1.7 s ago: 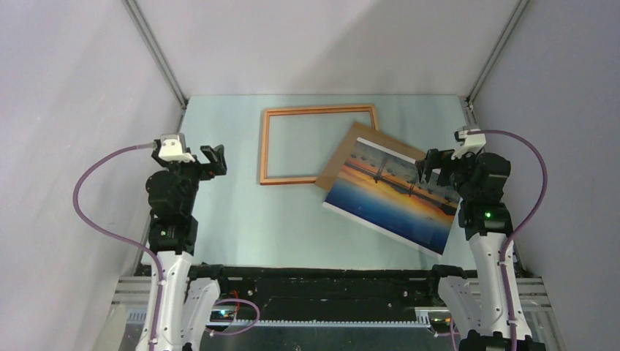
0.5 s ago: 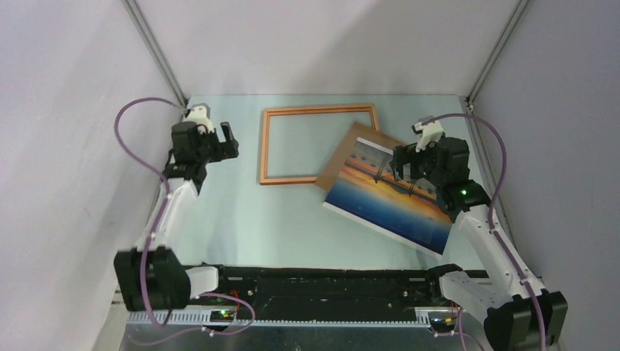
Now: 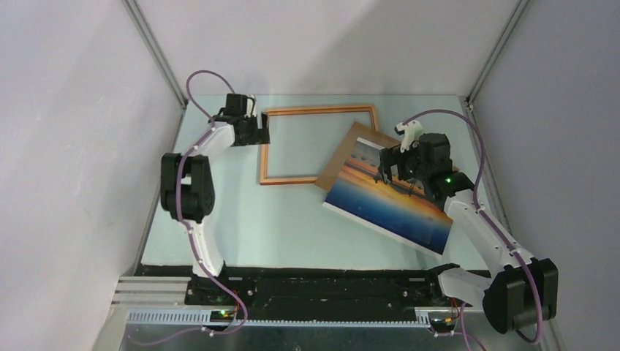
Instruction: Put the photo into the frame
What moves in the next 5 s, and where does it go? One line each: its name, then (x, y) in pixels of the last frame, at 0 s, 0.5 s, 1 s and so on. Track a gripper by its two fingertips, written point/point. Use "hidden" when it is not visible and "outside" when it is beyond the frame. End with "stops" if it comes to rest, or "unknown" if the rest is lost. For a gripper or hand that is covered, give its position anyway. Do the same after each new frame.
wooden picture frame: (320, 144) (320, 144) (320, 144) (317, 146) (302, 149) (285, 148) (285, 149) (285, 150) (283, 150) (274, 149) (257, 149)
sunset photo: (395, 195) (395, 195) (395, 195) (394, 195) (385, 189) (371, 179) (371, 179) (374, 179) (385, 177) (404, 176) (412, 177)
brown backing board: (390, 176) (390, 176) (390, 176) (389, 176) (378, 172) (364, 165) (364, 165) (364, 165) (371, 166) (385, 166) (393, 167)
robot's left gripper: (245, 144)/(268, 141) (255, 152)/(272, 150) (260, 156)/(269, 155) (263, 159)/(263, 159) (245, 169)/(245, 169) (235, 172)/(235, 172) (236, 173)/(236, 173) (236, 175)/(236, 175) (234, 174)/(234, 174) (225, 174)/(225, 174) (210, 181)/(210, 181)
robot's right gripper: (380, 168)/(405, 158) (385, 166)/(410, 157) (386, 166)/(411, 157) (388, 166)/(412, 158) (368, 179)/(390, 166) (335, 216)/(347, 192) (319, 216)/(327, 192) (323, 200)/(328, 184) (345, 194)/(347, 189) (369, 194)/(370, 191) (374, 193)/(376, 190)

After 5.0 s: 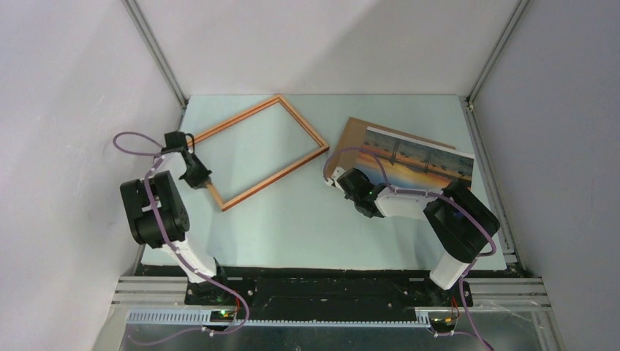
wooden picture frame: (255, 149) (252, 155) (252, 156) (260, 156) (262, 156) (262, 156) (262, 156) (262, 156) (262, 156) (262, 156) (267, 159)
robot's left gripper: (209, 184)/(209, 184) (209, 199)/(210, 198) (216, 203)/(229, 191) (239, 213)/(255, 203) (228, 184)/(248, 180) (206, 145)/(228, 141) (207, 139)/(229, 135) (213, 144)/(233, 140) (211, 146)/(230, 141) (213, 146)/(232, 140) (216, 155)/(234, 147)
robot's right gripper: (374, 193)/(376, 190) (373, 195)/(375, 192) (371, 197)/(373, 194) (368, 198)/(371, 193) (358, 212)/(369, 195) stops

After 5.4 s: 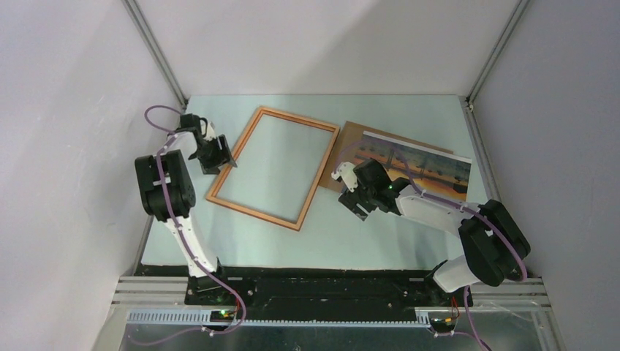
robot's left gripper: (222, 173)/(236, 166) (224, 177)/(230, 175) (221, 184)/(225, 182) (214, 189)/(221, 186) (204, 193)/(225, 185) (210, 174)/(234, 169) (242, 166)/(264, 168) (256, 166)/(276, 169) (267, 167)/(286, 171) (291, 163)/(310, 172) (312, 161)/(332, 165)
robot's right gripper: (357, 210)/(371, 192) (358, 209)/(371, 190) (362, 203)/(376, 186) (371, 200)/(387, 183) (377, 213)/(393, 193) (376, 215)/(389, 194) (371, 204)/(376, 196) (365, 194)/(365, 194) (359, 180)/(363, 177) (405, 167)/(426, 163) (436, 174)/(459, 176)

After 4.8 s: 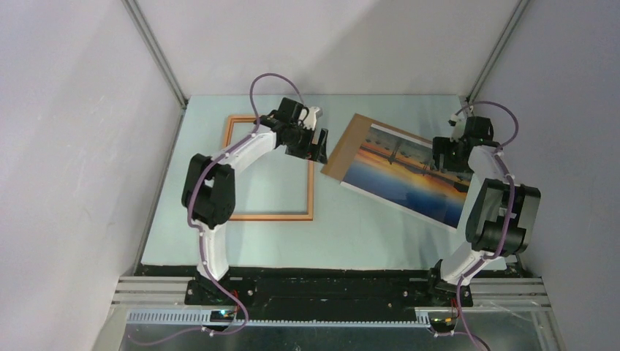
sunset photo: (411, 175) (411, 175) (411, 175) (407, 174) (401, 175) (398, 177) (397, 177) (397, 177) (397, 177) (396, 178) (391, 178)
robot's left gripper: (307, 157)/(327, 162) (323, 170)/(343, 174) (326, 182)/(348, 186) (327, 182)/(348, 187) (327, 175)/(349, 181) (323, 173)/(345, 179) (321, 177)/(343, 183) (324, 179)/(346, 185) (327, 182)/(349, 187) stops
robot's right gripper: (432, 169)/(455, 170) (442, 183)/(465, 187) (445, 192)/(467, 197) (442, 192)/(461, 195) (431, 204)/(448, 204) (423, 213)/(441, 208) (433, 179)/(457, 175) (436, 157)/(459, 153) (435, 160)/(455, 155) (435, 161)/(453, 155) (433, 170)/(451, 164)

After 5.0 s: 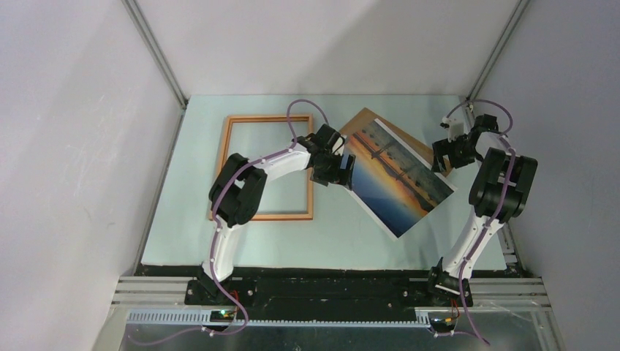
sunset photo: (390, 178) (389, 178) (384, 178) (378, 179) stops
robot's left gripper: (329, 185)/(351, 188) (334, 181)/(355, 185) (334, 182)/(355, 183) (331, 193)/(353, 189) (334, 198)/(353, 191) (332, 198)/(351, 190) (331, 198)/(350, 191) (333, 196)/(351, 188) (333, 196)/(351, 188) (336, 193)/(352, 186) (337, 191)/(353, 183)
robot's right gripper: (432, 171)/(450, 165) (428, 184)/(446, 180) (425, 192)/(442, 188) (418, 200)/(434, 197) (416, 204)/(432, 201) stops

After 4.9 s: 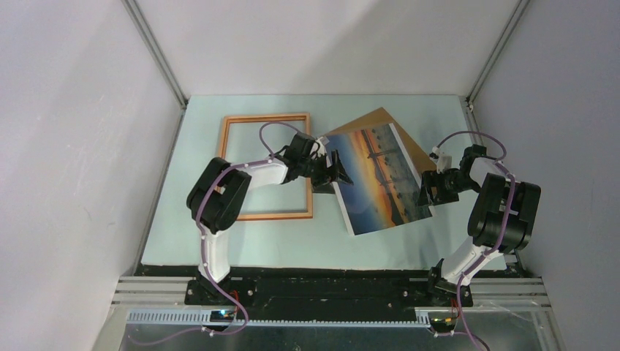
robot's left gripper: (337, 191)/(353, 183) (337, 190)/(353, 182) (337, 186)/(355, 180) (337, 188)/(356, 183) (340, 185)/(358, 180) (341, 183)/(358, 177) (347, 185)/(361, 177) (349, 179)/(361, 172) (351, 174)/(354, 172) (347, 171)/(347, 171) (346, 163)/(346, 163)
robot's right gripper: (416, 205)/(431, 203) (416, 205)/(431, 203) (416, 205)/(431, 203) (416, 205)/(431, 203) (416, 205)/(432, 203) (417, 205)/(432, 203) (414, 205)/(429, 203) (413, 205)/(427, 203) (413, 205)/(427, 203) (418, 196)/(436, 194) (421, 182)/(442, 179)

